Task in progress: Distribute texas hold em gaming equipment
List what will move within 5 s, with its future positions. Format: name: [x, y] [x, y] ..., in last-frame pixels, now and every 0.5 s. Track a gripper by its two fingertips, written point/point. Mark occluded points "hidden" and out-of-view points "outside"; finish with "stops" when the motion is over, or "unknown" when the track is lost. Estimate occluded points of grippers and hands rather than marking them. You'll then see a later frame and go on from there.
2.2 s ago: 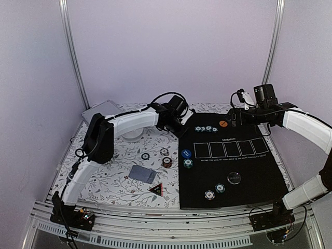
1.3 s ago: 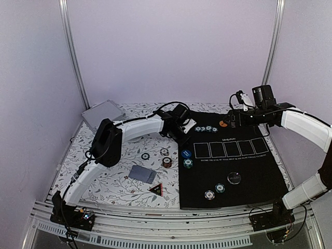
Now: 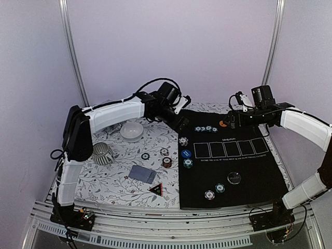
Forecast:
white poker chip stack: [164, 151] hidden hidden hidden hidden hidden hidden hidden hidden [191, 128] [234, 121]
robot's left gripper: [171, 117]/[186, 128] [157, 142]/[170, 152] [161, 147]/[170, 154] [160, 150]/[167, 155] [160, 149]/[166, 154] [160, 130]/[165, 136] [176, 132]/[181, 140] [176, 132]/[180, 140] [176, 133]/[180, 140] [165, 118]/[178, 137] [143, 126]/[158, 141]
robot's right gripper: [224, 121]/[240, 121] [223, 121]/[239, 121] [223, 121]/[239, 121] [223, 121]/[239, 121] [223, 121]/[239, 121] [216, 119]/[228, 122] [188, 130]/[191, 136] [181, 136]/[182, 140] [181, 137]/[181, 138] [194, 128]/[194, 129] [236, 122]/[236, 123]

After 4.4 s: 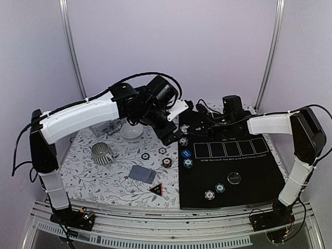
white poker chip stack: [185, 129] [234, 119] [234, 128] stops
robot's left gripper: [167, 120]/[180, 140] [144, 125]/[160, 141] [138, 125]/[155, 140] [137, 126]/[153, 141] [134, 126]/[151, 140] [139, 138]/[155, 150] [158, 152]/[173, 163] [162, 160]/[171, 167] [165, 159]/[170, 164] stops
robot's right gripper: [189, 131]/[189, 131] [235, 120]/[235, 121] [235, 129]/[236, 129] [235, 127]/[237, 130] [241, 122]/[246, 129] [238, 96]/[254, 102] [240, 109]/[257, 113] stops

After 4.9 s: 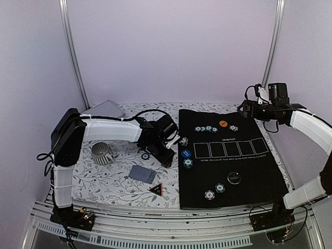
robot's left gripper: [165, 157]/[170, 162] [173, 153]/[179, 158] [211, 178]/[215, 185] [202, 179]/[206, 186] [199, 182]/[203, 189] [197, 185]/[201, 192] [194, 191]/[199, 198] [195, 194]/[198, 202] [194, 191]/[200, 201] [198, 172]/[207, 190] [157, 145]/[173, 158]

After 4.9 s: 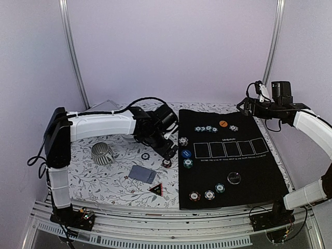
robot's left gripper: [158, 144]/[174, 157] [161, 156]/[173, 165] [164, 160]/[170, 165] [166, 159]/[172, 164] [190, 159]/[195, 165] [180, 151]/[185, 157] [175, 147]/[181, 152] [177, 146]/[183, 151] [176, 149]/[181, 153] [174, 156]/[179, 161] [182, 169]/[187, 175]

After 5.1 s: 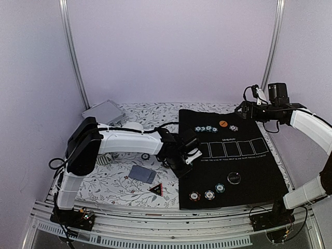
robot's left gripper: [183, 171]/[187, 177] [182, 168]/[186, 175] [179, 167]/[186, 176] [180, 157]/[189, 171] [156, 144]/[171, 157] [158, 160]/[169, 170] [164, 161]/[171, 168] [165, 162]/[170, 167] [163, 151]/[168, 156] [175, 145]/[179, 153] [174, 141]/[179, 149]
robot's right gripper: [236, 110]/[250, 114] [236, 110]/[250, 114] [236, 111]/[250, 114] [236, 111]/[250, 114] [235, 111]/[250, 114] [235, 111]/[250, 114] [235, 111]/[250, 114] [235, 111]/[250, 114] [226, 108]/[236, 112] [189, 137]/[191, 140] [181, 140]/[182, 145]

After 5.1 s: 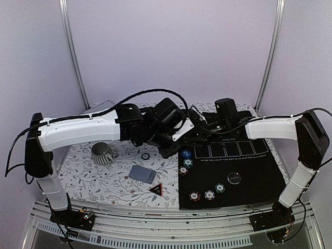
red and black poker chip stack: hidden hidden [194, 127] [213, 123] [226, 125] [224, 130] stops
robot's left gripper: [174, 141]/[179, 149] [176, 137]/[181, 145] [175, 136]/[181, 146] [136, 125]/[153, 139] [124, 126]/[141, 137] [126, 121]/[143, 131] [125, 124]/[142, 134] [128, 127]/[144, 138] [140, 138]/[146, 158] [140, 159]/[138, 182] [143, 165]/[138, 185]
robot's right gripper: [181, 140]/[182, 144] [180, 138]/[180, 141] [180, 140]/[180, 140] [226, 115]/[226, 115] [227, 127]/[227, 127] [225, 128]/[228, 131] [228, 113]/[240, 121] [241, 93]/[258, 98] [242, 100]/[257, 102] [235, 109]/[246, 110] [234, 112]/[244, 114]

